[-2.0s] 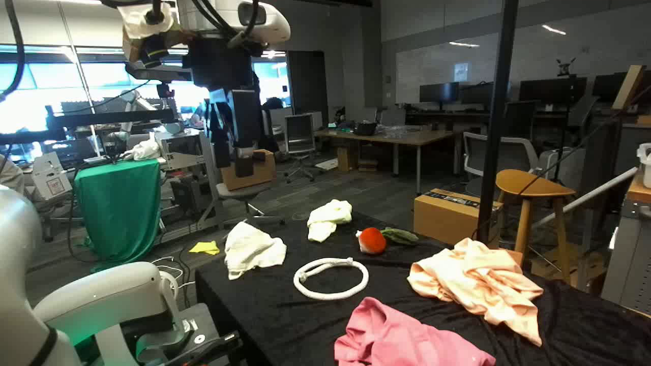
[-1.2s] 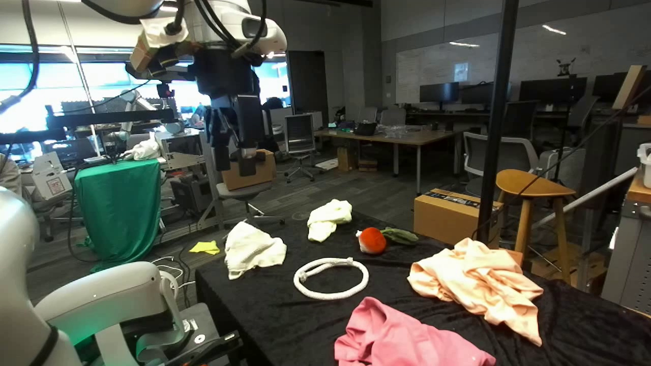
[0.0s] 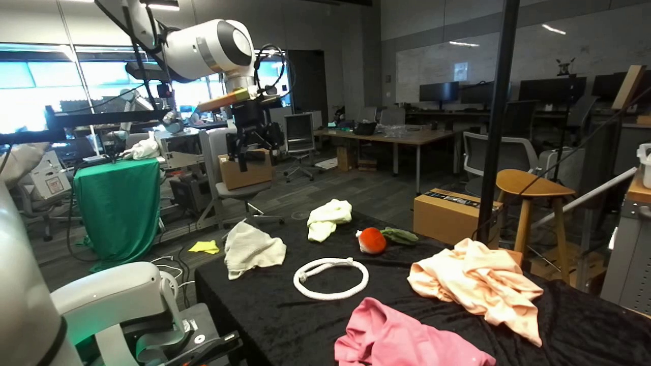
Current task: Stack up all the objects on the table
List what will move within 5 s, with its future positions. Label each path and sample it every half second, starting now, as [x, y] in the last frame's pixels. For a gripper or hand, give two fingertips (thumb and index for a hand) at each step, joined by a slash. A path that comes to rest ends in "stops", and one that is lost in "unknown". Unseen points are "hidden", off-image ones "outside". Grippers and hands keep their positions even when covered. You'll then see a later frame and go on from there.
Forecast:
light green cloth: [329, 219] [329, 219] [329, 219] [329, 219] [329, 219] [329, 219] [329, 219] [329, 219] [328, 217] [318, 207] [313, 192]
human hand: outside outside [83, 154]/[95, 151] [89, 162]/[100, 159] [99, 173]/[110, 171] [101, 184]/[112, 179] outside outside outside outside outside
gripper: [276, 164]/[247, 170] [296, 160]/[270, 167] [311, 169]/[287, 173] [314, 185]/[291, 184] [316, 199]/[295, 198] [326, 209]/[305, 206] [331, 217]/[311, 213] [332, 220]/[317, 217] [328, 217]/[324, 216] [317, 205]/[315, 205] [310, 184]/[308, 183]

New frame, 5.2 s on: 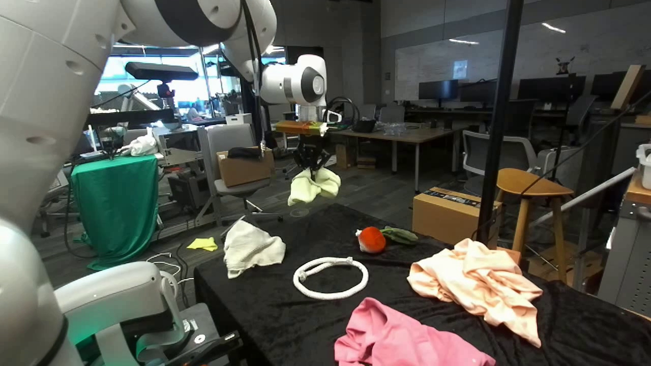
light green cloth: [313, 186] [323, 201] [323, 263] [323, 273] [323, 283] stops
human hand: outside outside outside outside [47, 202]/[59, 201] [45, 225]/[60, 225] [44, 248]/[62, 248] [43, 268]/[63, 267] [41, 266]/[55, 264] [40, 263]/[48, 260] outside
gripper: [313, 181]/[310, 181] [323, 194]/[320, 193] [329, 213]/[318, 209] [359, 212]/[333, 204] [398, 219]/[369, 208] [430, 222]/[399, 211] [462, 247]/[428, 233] [485, 268]/[449, 253] [489, 280]/[452, 263] [479, 280]/[459, 271] [464, 274]/[460, 273]

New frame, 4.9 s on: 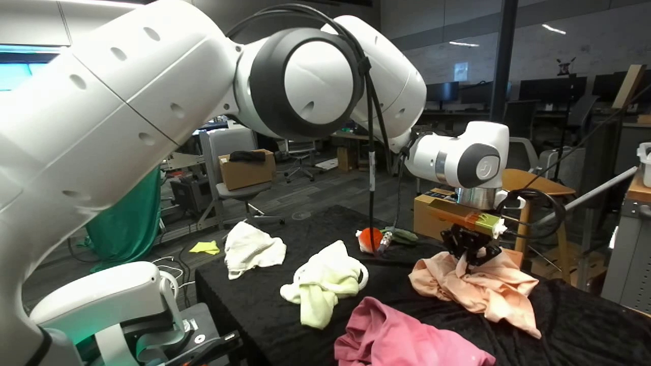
peach cloth: [479, 285] [460, 273] [411, 254] [360, 235] [314, 222] [308, 237] [309, 269] stops
gripper: [467, 277]/[463, 275] [448, 257]/[445, 255] [409, 228]/[405, 227] [352, 206]/[349, 206] [302, 193]/[299, 192] [303, 195]/[296, 194] [328, 200]/[302, 196] [360, 242]/[325, 229] [371, 297]/[334, 274] [391, 339]/[358, 312] outside/[373, 347]

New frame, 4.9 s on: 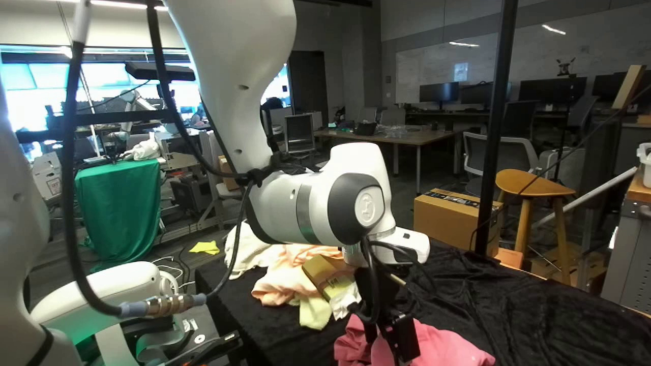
pink cloth: [405, 343] [405, 343] [405, 343] [405, 343] [405, 343] [407, 345] [407, 340] [404, 322] [393, 297] [364, 287] [343, 289]
gripper: outside/[373, 340] outside/[369, 351] outside/[383, 341] outside/[409, 340] outside/[415, 356] outside outside [424, 330]/[421, 326] [413, 288]/[410, 286] [369, 273]/[365, 272] [354, 274]/[339, 270]

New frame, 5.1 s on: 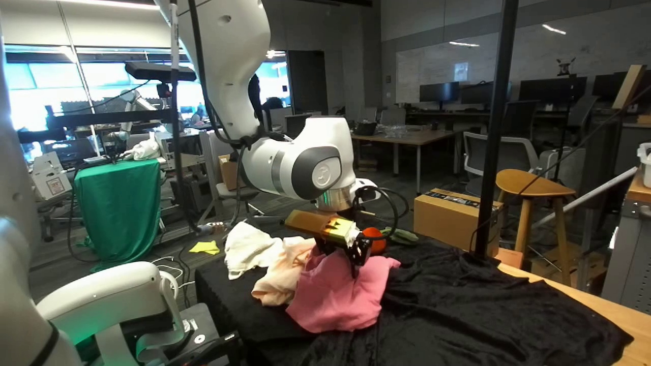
white cloth: [251, 249] [251, 249] [251, 249] [251, 249] [251, 249] [251, 249] [251, 250] [251, 251] [253, 247] [263, 238] [277, 228]
human hand: outside outside [24, 161]/[40, 160] [30, 161]/[43, 158] [37, 163]/[49, 160] [44, 169]/[54, 166] outside outside outside outside outside
gripper: [355, 274]/[337, 269] [356, 244]/[324, 240] [329, 217]/[298, 218] [293, 221]/[264, 222] [277, 225]/[249, 226] [269, 229]/[242, 227] [268, 240]/[241, 236] [265, 245]/[247, 241] [260, 234]/[257, 233] [269, 213]/[266, 212] [285, 186]/[282, 184]

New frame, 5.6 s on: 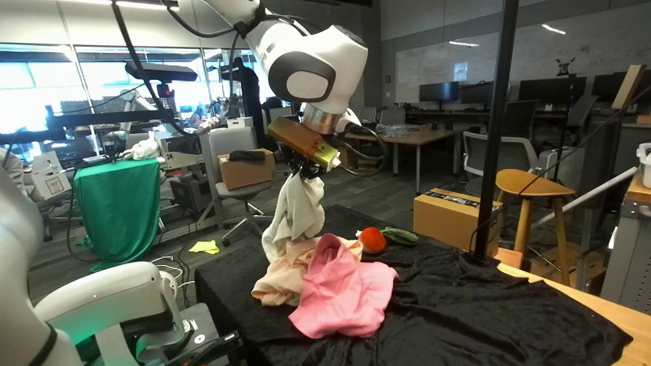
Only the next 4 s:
white cloth: [294, 217] [296, 242] stops
human hand: outside outside [12, 161]/[25, 161] [40, 165]/[58, 165] [63, 177]/[86, 177] [66, 199]/[90, 199] [68, 211]/[91, 211] [69, 217]/[89, 215] [69, 219]/[86, 218]
gripper: [298, 184]/[295, 182] [311, 193]/[298, 185] [340, 191]/[313, 176] [354, 195]/[326, 185] [372, 186]/[343, 180] [390, 198]/[362, 191] [403, 225]/[376, 217] [400, 234]/[374, 225] [396, 240]/[371, 230]

